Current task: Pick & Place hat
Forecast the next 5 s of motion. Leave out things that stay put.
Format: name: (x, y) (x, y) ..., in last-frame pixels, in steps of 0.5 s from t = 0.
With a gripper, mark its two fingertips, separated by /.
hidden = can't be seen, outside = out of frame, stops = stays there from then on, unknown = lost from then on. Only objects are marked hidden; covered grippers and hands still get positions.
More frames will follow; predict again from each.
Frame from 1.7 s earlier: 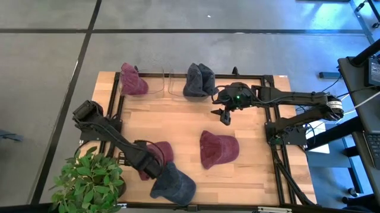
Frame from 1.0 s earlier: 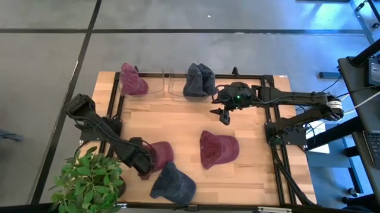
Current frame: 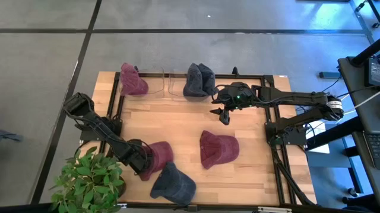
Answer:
maroon cap: (155, 159) (161, 144) (167, 130) (173, 115) (170, 87) (147, 80) (144, 81) (141, 81) stops
robot's left gripper: (135, 159)/(144, 159) (142, 157)/(143, 157) (161, 143)/(162, 143) (172, 113)/(172, 113) (166, 82)/(167, 82) (145, 72)/(146, 72) (140, 74)/(140, 74) (136, 75)/(136, 75) stops

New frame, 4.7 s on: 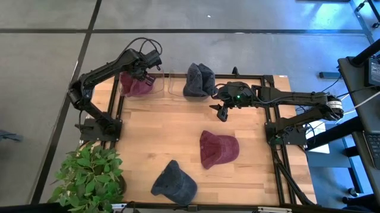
maroon cap: (218, 149) (218, 149) (218, 149) (218, 149) (218, 149) (218, 149) (218, 149) (216, 149) (213, 147) (211, 139) (208, 126)
robot's left gripper: (136, 74)/(138, 76) (131, 72)/(138, 76) (135, 73)/(143, 77) (169, 92)/(175, 97) (199, 126)/(203, 130) (202, 138)/(207, 142) (202, 139)/(207, 144) (202, 141)/(206, 145) (202, 140)/(207, 144) (194, 132)/(199, 137) (181, 119)/(186, 122)
robot's right gripper: (210, 106)/(213, 98) (210, 106)/(213, 98) (211, 109)/(214, 101) (217, 129)/(217, 120) (227, 138)/(228, 131) (239, 149)/(243, 143) (237, 152)/(241, 147) (233, 155)/(235, 151) (231, 151)/(232, 150) (229, 148)/(230, 148) (228, 138)/(228, 138)

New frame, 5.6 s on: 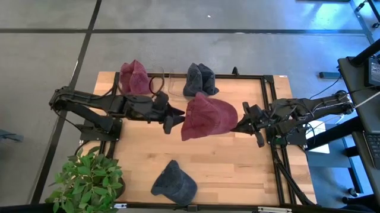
maroon cap: (208, 117) (208, 117) (208, 116) (207, 116) (205, 117) (205, 116) (205, 113) (192, 104) (161, 87) (144, 77) (147, 78)
robot's left gripper: (185, 113)/(188, 118) (180, 105)/(183, 110) (182, 107)/(184, 112) (188, 108)/(189, 114) (190, 111)/(191, 117) (190, 114)/(190, 115) (191, 110)/(191, 110) (185, 95)/(185, 95) (161, 71)/(161, 71) (152, 63)/(153, 63) (149, 65)/(150, 66)
robot's right gripper: (231, 130)/(230, 129) (231, 132)/(231, 131) (231, 129)/(230, 129) (228, 129)/(228, 128) (227, 130)/(226, 129) (227, 130)/(226, 129) (227, 130)/(226, 129) (227, 124)/(227, 117) (227, 117)/(229, 109) (226, 112)/(229, 105) (221, 114)/(225, 107)

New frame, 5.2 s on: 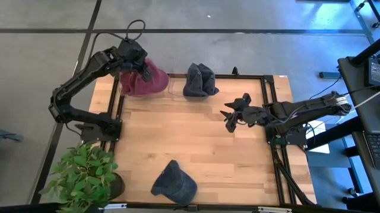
robot's left gripper: (147, 65)/(148, 65) (143, 63)/(144, 64) (145, 67)/(145, 68) (150, 71)/(151, 72) (151, 73)/(152, 73) (147, 70)/(151, 74) (158, 68)/(164, 73) (173, 111)/(177, 118) (164, 155)/(170, 160) (159, 178)/(165, 182) (159, 177)/(165, 180)
robot's right gripper: (220, 111)/(225, 105) (220, 106)/(225, 101) (220, 107)/(224, 102) (220, 107)/(224, 102) (220, 107)/(224, 102) (220, 110)/(224, 104) (219, 114)/(223, 108) (219, 116)/(222, 110) (219, 120)/(221, 113) stops

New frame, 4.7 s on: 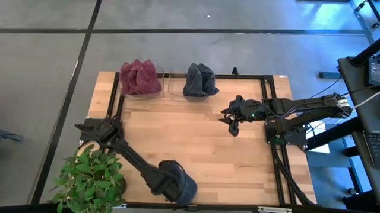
dark blue cap: (175, 184) (175, 184) (178, 176) (185, 162) (192, 150) (195, 145) (197, 142) (197, 136) (195, 117) (193, 97) (189, 79)
robot's left gripper: (159, 178)/(165, 181) (161, 176)/(165, 179) (170, 167)/(170, 167) (180, 151)/(180, 151) (190, 136)/(190, 136) (195, 131)/(195, 131) (195, 130)/(195, 130) (195, 128)/(195, 128) (189, 120)/(191, 124) (178, 107)/(180, 113) (177, 106)/(179, 112)
robot's right gripper: (219, 120)/(221, 113) (219, 120)/(221, 113) (220, 120)/(222, 113) (217, 129)/(217, 121) (207, 136)/(206, 128) (201, 135)/(201, 128) (201, 134)/(202, 128) (202, 134)/(202, 133) (202, 128)/(202, 128) (195, 96)/(195, 96) (187, 70)/(187, 70)

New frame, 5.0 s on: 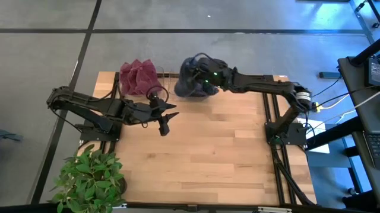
robot's left gripper: (177, 107)/(179, 112) (175, 108)/(177, 113) (174, 108)/(176, 114) (173, 108)/(175, 114) (169, 102)/(172, 108) (151, 95)/(154, 100) (144, 99)/(146, 103) (144, 102)/(146, 106) (147, 106)/(149, 110) (148, 110)/(149, 114) (149, 112)/(150, 117)
robot's right gripper: (186, 69)/(186, 69) (180, 72)/(180, 72) (178, 74)/(178, 74) (184, 76)/(184, 76) (185, 82)/(187, 80) (186, 83)/(192, 77) (211, 111)/(211, 102) (231, 120)/(229, 112) (234, 124)/(232, 116) (236, 124)/(234, 116) (240, 118)/(239, 110)

